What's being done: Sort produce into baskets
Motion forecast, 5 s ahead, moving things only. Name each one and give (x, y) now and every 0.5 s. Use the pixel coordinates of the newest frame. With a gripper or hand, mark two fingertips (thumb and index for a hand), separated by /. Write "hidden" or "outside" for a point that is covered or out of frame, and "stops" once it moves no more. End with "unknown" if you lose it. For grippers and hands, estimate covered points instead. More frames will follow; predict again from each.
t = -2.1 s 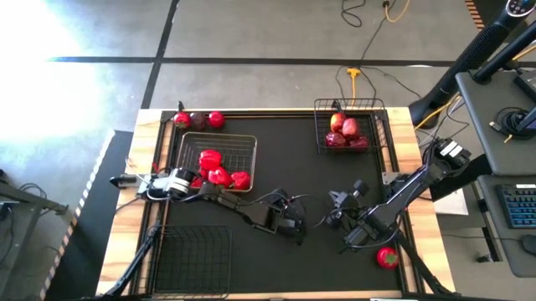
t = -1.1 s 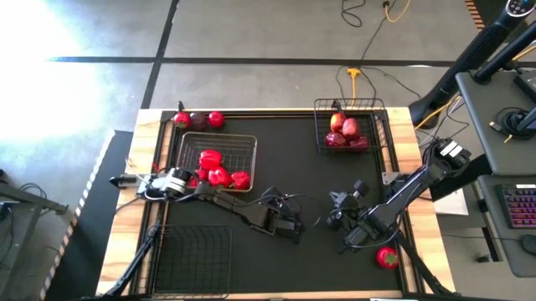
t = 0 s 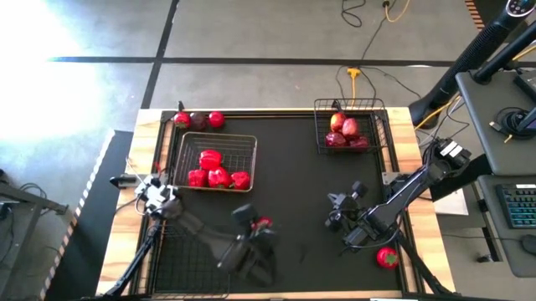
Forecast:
red tomato: (262, 226) (241, 251) hidden hidden hidden (173, 258) stops
left gripper: (269, 218)/(256, 234) (250, 244)/(234, 258) (209, 237)/(193, 253) (185, 243)/(168, 256) (182, 248)/(165, 262) (198, 235)/(173, 257) (229, 219)/(205, 249) (267, 203)/(254, 232) (280, 199)/(272, 227) (276, 206)/(267, 234) (274, 212)/(263, 239)
right gripper: (327, 195)/(331, 193) (326, 196)/(329, 195) (326, 196)/(329, 195) (326, 197)/(329, 195) (325, 197)/(328, 196) (324, 198)/(328, 196) (324, 205)/(327, 203) (324, 235)/(328, 232) (335, 257)/(339, 247) (353, 264)/(357, 245) (368, 267)/(371, 245)

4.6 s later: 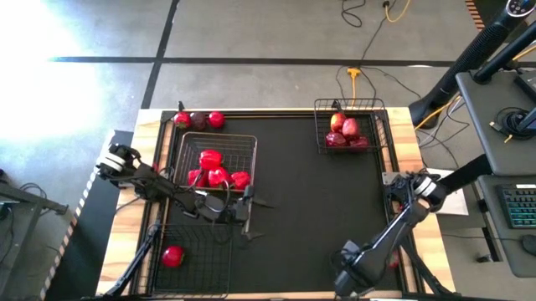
red tomato: (387, 258) (387, 257) (386, 258) hidden hidden hidden hidden (300, 212) (281, 201) (270, 207) (261, 219)
left gripper: (276, 207)/(266, 235) (273, 213)/(262, 240) (271, 220)/(257, 246) (275, 218)/(266, 243) (280, 215)/(276, 241) (283, 214)/(282, 239) (285, 214)/(283, 239) (292, 216)/(296, 242) (300, 216)/(293, 238) (291, 213)/(283, 236) (278, 209)/(272, 235)
right gripper: (357, 266)/(361, 245) (370, 267)/(374, 245) (382, 267)/(384, 247) (352, 255)/(352, 236) (321, 243)/(321, 224) (302, 236)/(302, 216) (302, 238)/(302, 212) (305, 244)/(312, 215) (322, 256)/(331, 229) (329, 250)/(337, 223) (332, 240)/(338, 211)

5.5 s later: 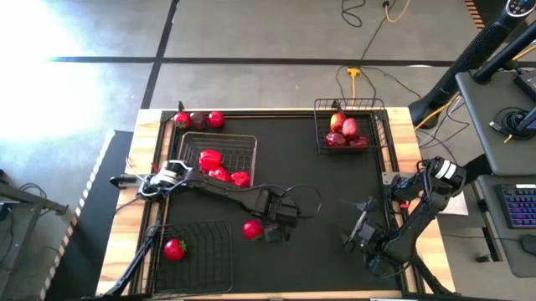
red tomato: (253, 230) (246, 233) (240, 237) hidden hidden hidden hidden hidden hidden (196, 243) (196, 243)
left gripper: (265, 206)/(260, 233) (255, 214)/(247, 240) (245, 222)/(233, 247) (244, 227)/(235, 246) (253, 230)/(245, 248) (238, 232)/(228, 250) (217, 235)/(204, 250) (211, 228)/(198, 245) (230, 209)/(220, 231) (248, 189)/(243, 216) (238, 137)/(248, 157)

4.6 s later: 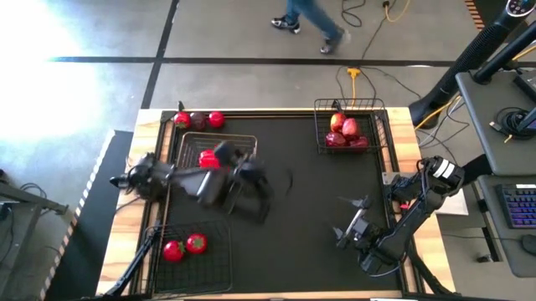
left gripper: (255, 180)/(253, 207) (231, 121)/(246, 139) (199, 99)/(222, 109) (195, 102)/(218, 111) (202, 109)/(224, 121) (204, 113)/(227, 118) (204, 108)/(226, 113) (199, 100)/(219, 105) (206, 112)/(217, 115) (210, 117)/(215, 118) (209, 111)/(212, 112)
right gripper: (332, 227)/(338, 197) (330, 224)/(338, 197) (330, 218)/(340, 194) (326, 194)/(339, 171) (321, 181)/(337, 164) (319, 181)/(336, 165) (318, 183)/(335, 167) (317, 181)/(334, 165) (314, 175)/(330, 160) (308, 170)/(325, 156) (307, 167)/(325, 155)
human hand: outside outside outside outside outside outside outside (185, 294)/(205, 291) (182, 291)/(197, 292) (183, 290)/(194, 291) (180, 283)/(195, 282)

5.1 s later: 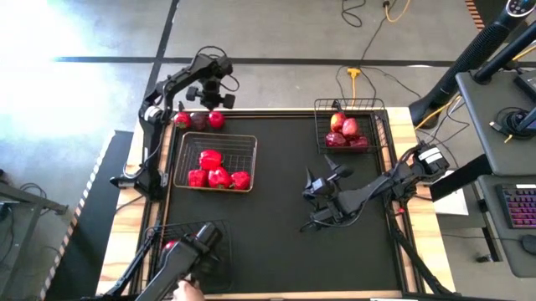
dark purple fruit: (198, 121) (198, 122) (198, 122) (209, 126) stops
left gripper: (209, 110)/(212, 111) (201, 113)/(204, 114) (193, 115)/(197, 116) (198, 118)/(201, 118) (204, 118)/(208, 118) (179, 111)/(183, 112) (176, 114)/(179, 115) (178, 117)/(182, 117) (181, 118)/(184, 118) (180, 116)/(183, 117) (175, 117)/(178, 118)
human hand: (180, 282)/(195, 281) (172, 279)/(185, 277) (164, 276)/(175, 274) (163, 275)/(173, 273) (169, 277)/(181, 274) (152, 272)/(162, 269) (151, 274)/(161, 271) (154, 276)/(164, 273) (159, 280)/(169, 278) (155, 288)/(165, 286) (149, 297)/(159, 295)

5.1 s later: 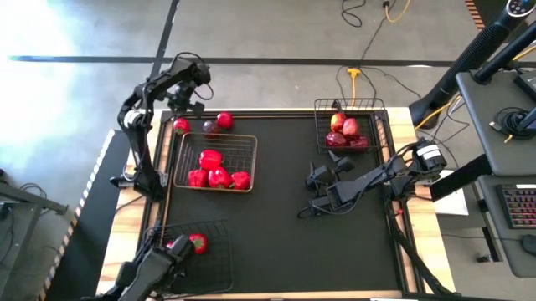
left gripper: (173, 118)/(177, 119) (170, 120)/(173, 120) (170, 119)/(174, 120) (171, 119)/(174, 120) (173, 118)/(176, 118) (179, 113)/(183, 113) (183, 106)/(190, 104) (177, 106)/(191, 105) (167, 117)/(179, 120) (167, 121)/(180, 123) (172, 122)/(185, 125)
human hand: (148, 299)/(158, 297) (152, 296)/(161, 293) (151, 296)/(160, 293) (151, 295)/(160, 293) (150, 293)/(159, 291) (148, 283)/(159, 281) (163, 274)/(180, 267) (175, 275)/(192, 257) (169, 286)/(185, 262) (170, 290)/(184, 264) (174, 293)/(185, 267)

